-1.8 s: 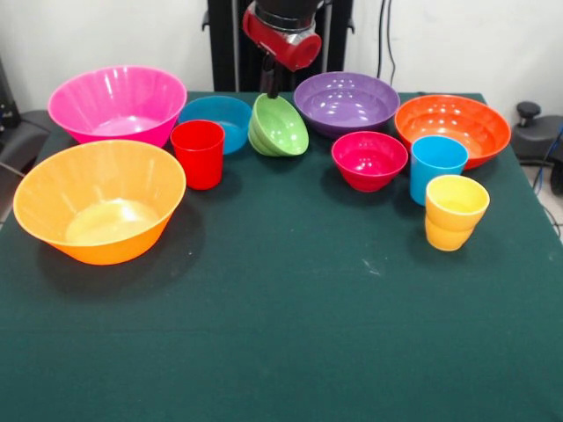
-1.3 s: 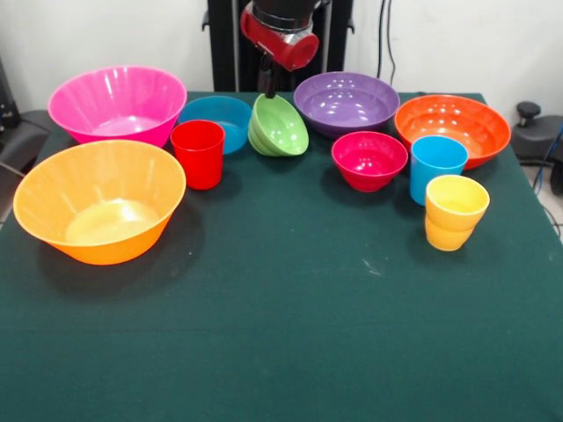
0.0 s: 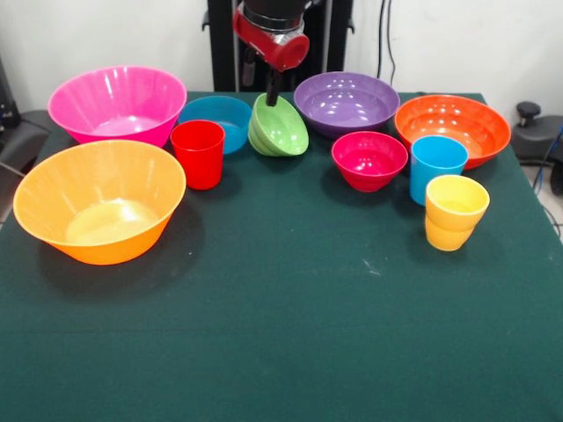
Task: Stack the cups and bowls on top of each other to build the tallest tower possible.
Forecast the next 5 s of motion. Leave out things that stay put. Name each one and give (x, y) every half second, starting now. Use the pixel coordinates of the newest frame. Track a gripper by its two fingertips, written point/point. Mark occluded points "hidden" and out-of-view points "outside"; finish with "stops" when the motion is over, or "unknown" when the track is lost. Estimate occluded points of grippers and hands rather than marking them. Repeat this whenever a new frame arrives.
gripper: (268, 103)/(251, 87) (268, 103)/(251, 87) (268, 103)/(251, 87) (264, 103)/(247, 88) (267, 104)/(249, 89) (268, 107)/(248, 94) (269, 113)/(247, 102) (262, 113)/(237, 103) (263, 114)/(238, 106) (269, 115)/(243, 107) (271, 115)/(245, 107)

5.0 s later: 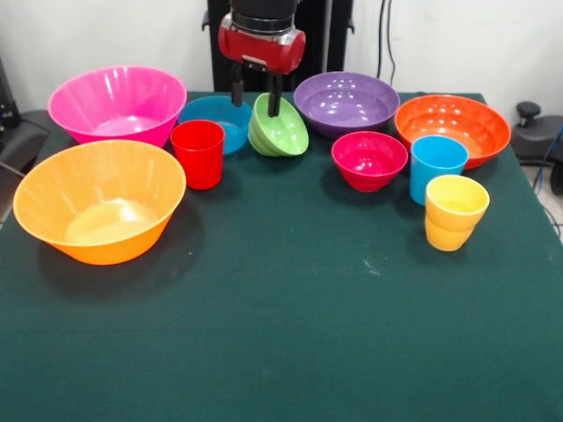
gripper: (271, 115)/(245, 107) (284, 115)/(257, 107) (298, 116)/(270, 108) (297, 115)/(270, 108) (296, 113)/(269, 106) (291, 113)/(264, 105) stops

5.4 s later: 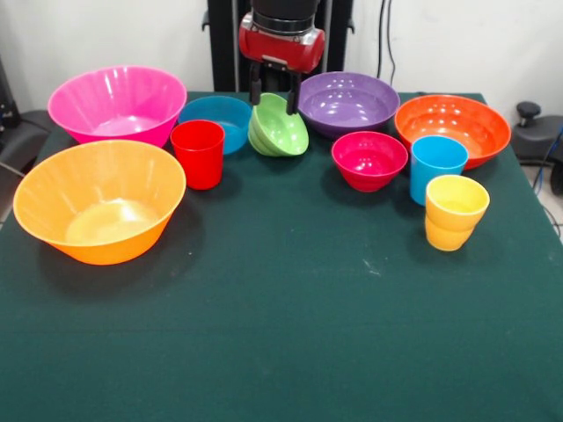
gripper: (289, 113)/(262, 105) (287, 108)/(261, 100) (285, 107)/(259, 99) (285, 109)/(259, 101) (279, 109)/(252, 102) (282, 113)/(254, 107) (288, 111)/(260, 107) (298, 111)/(269, 110) (311, 112)/(281, 113) stops

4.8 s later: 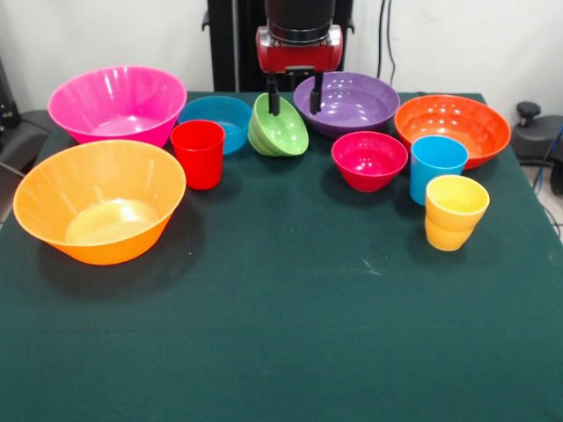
gripper: (314, 113)/(285, 114) (314, 112)/(284, 114) (314, 112)/(284, 113) (314, 112)/(284, 113) (314, 113)/(284, 114) (314, 112)/(284, 113) (314, 112)/(284, 113) (319, 112)/(290, 113) (314, 110)/(284, 110) (300, 113)/(270, 112) (296, 116)/(267, 115)

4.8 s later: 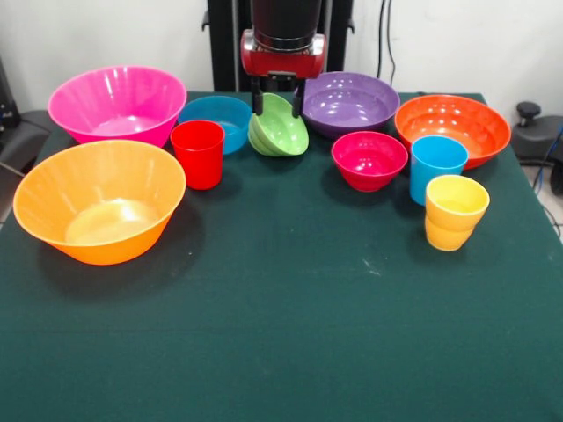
gripper: (296, 116)/(267, 114) (297, 116)/(268, 114) (299, 114)/(269, 112) (299, 113)/(269, 110) (295, 114)/(265, 111) (283, 113)/(253, 109) (280, 112)/(250, 108) (280, 112)/(250, 108) (276, 109)/(245, 104) (271, 104)/(239, 99) (270, 103)/(238, 98)

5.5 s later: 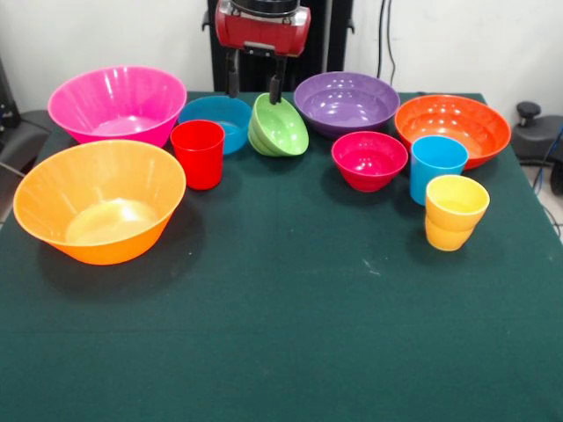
gripper: (273, 102)/(241, 97) (285, 102)/(253, 98) (297, 107)/(265, 104) (294, 106)/(262, 103) stops

